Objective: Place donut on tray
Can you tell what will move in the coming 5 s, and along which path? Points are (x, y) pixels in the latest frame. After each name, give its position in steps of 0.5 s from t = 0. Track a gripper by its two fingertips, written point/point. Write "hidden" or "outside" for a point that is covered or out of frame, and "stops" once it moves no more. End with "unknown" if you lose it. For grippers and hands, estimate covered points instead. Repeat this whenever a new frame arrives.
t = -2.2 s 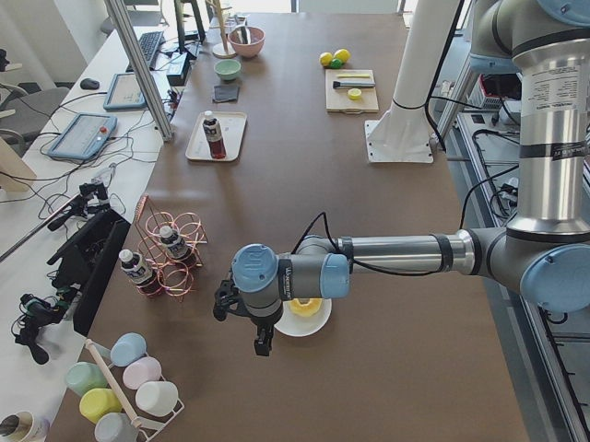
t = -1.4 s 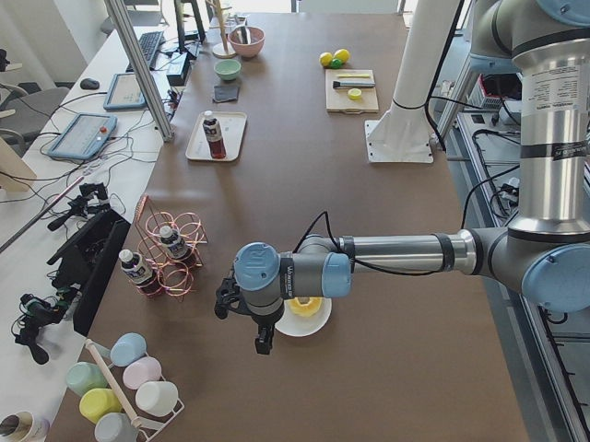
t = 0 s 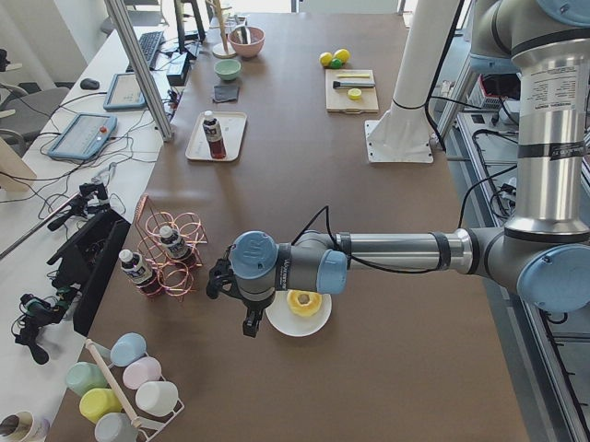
yellow glazed donut: (304, 301) (304, 301) (304, 301) (304, 299) (304, 298) (304, 298) (304, 298) (304, 298) (304, 294) (304, 283) hidden
round white plate: (299, 309) (299, 309) (299, 309) (299, 302) (299, 300) (299, 300) (299, 300) (299, 300) (297, 295) (294, 283) (290, 261)
robot's left gripper: (254, 324)/(265, 291) (249, 316)/(261, 283) (252, 329)/(264, 297) (264, 353)/(275, 323) (282, 357)/(291, 329) (290, 354)/(297, 328) (293, 351)/(298, 330) (293, 346)/(298, 328) (294, 336)/(295, 334) (290, 326)/(291, 325) (277, 287)/(277, 286)

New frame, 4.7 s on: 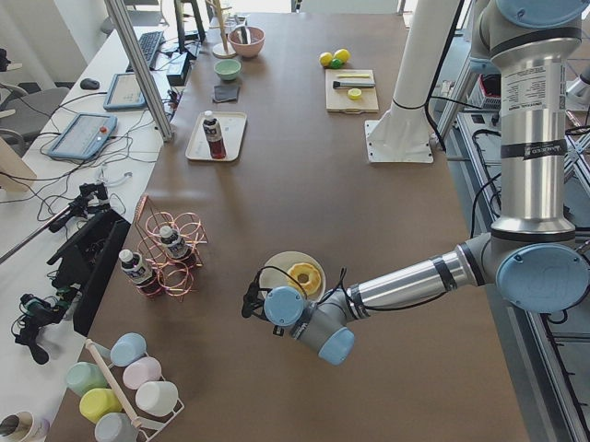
yellow glazed donut: (303, 278) hidden hidden hidden hidden hidden (303, 98) stops
round white plate: (292, 278) (288, 246) (284, 213) (279, 181) (286, 153) (292, 126) (298, 100) stops
robot's left gripper: (283, 308)/(283, 307) (275, 267)/(275, 266) (280, 230)/(280, 229) (277, 195)/(277, 194) (287, 151)/(286, 151) (302, 126)/(302, 126) (308, 115)/(308, 114) stops
robot's right gripper: (296, 10)/(296, 4) (296, 10)/(295, 4) (293, 16)/(294, 11) (291, 30)/(294, 27) (289, 40)/(294, 38) (285, 54)/(292, 53) (288, 68)/(295, 67) (296, 79)/(301, 78) (303, 85)/(306, 84) stops

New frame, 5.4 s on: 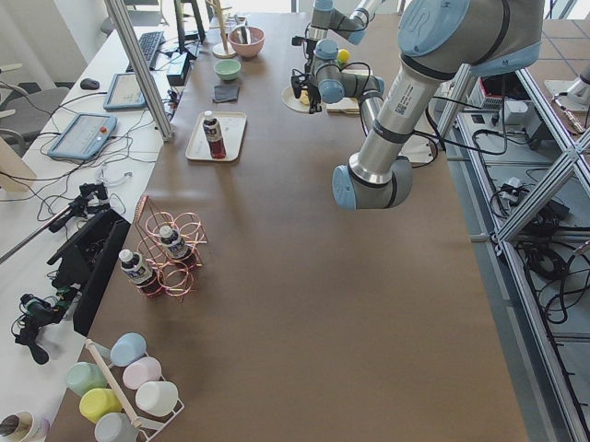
yellow glazed donut: (308, 97) (301, 93) (295, 90) (277, 93) (250, 100) (223, 108) (220, 114) (221, 119) stops
round white plate: (301, 99) (297, 96) (292, 93) (275, 96) (248, 104) (220, 112) (217, 118) (218, 123) stops
robot's left gripper: (311, 114)/(311, 113) (312, 115)/(311, 110) (306, 123)/(307, 106) (282, 143)/(288, 125) (271, 165)/(280, 146) (268, 183)/(279, 163) (268, 187)/(279, 166) (266, 195)/(277, 174) (251, 228)/(265, 205) (234, 272)/(251, 244) (235, 319)/(251, 286)
robot's right gripper: (307, 88)/(308, 87) (305, 86)/(306, 86) (302, 83)/(303, 83) (285, 84)/(285, 84) (257, 94)/(257, 94) (236, 106)/(237, 106) (232, 114)/(240, 113) (233, 102)/(248, 99) (253, 70)/(264, 61) (269, 28)/(273, 18) (288, 2)/outside

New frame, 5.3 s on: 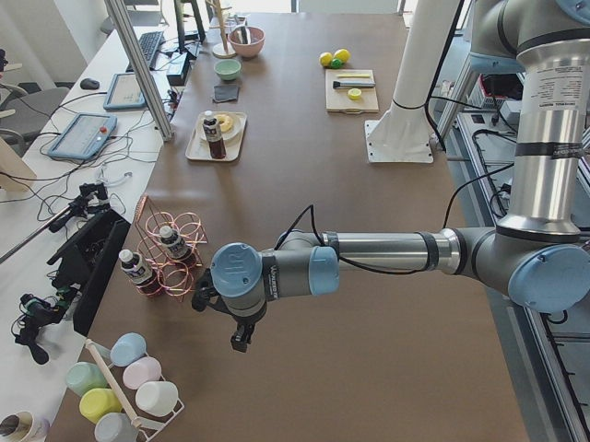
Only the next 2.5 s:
robot's left gripper: (246, 338)/(259, 303) (262, 357)/(270, 320) (254, 357)/(260, 321) stops

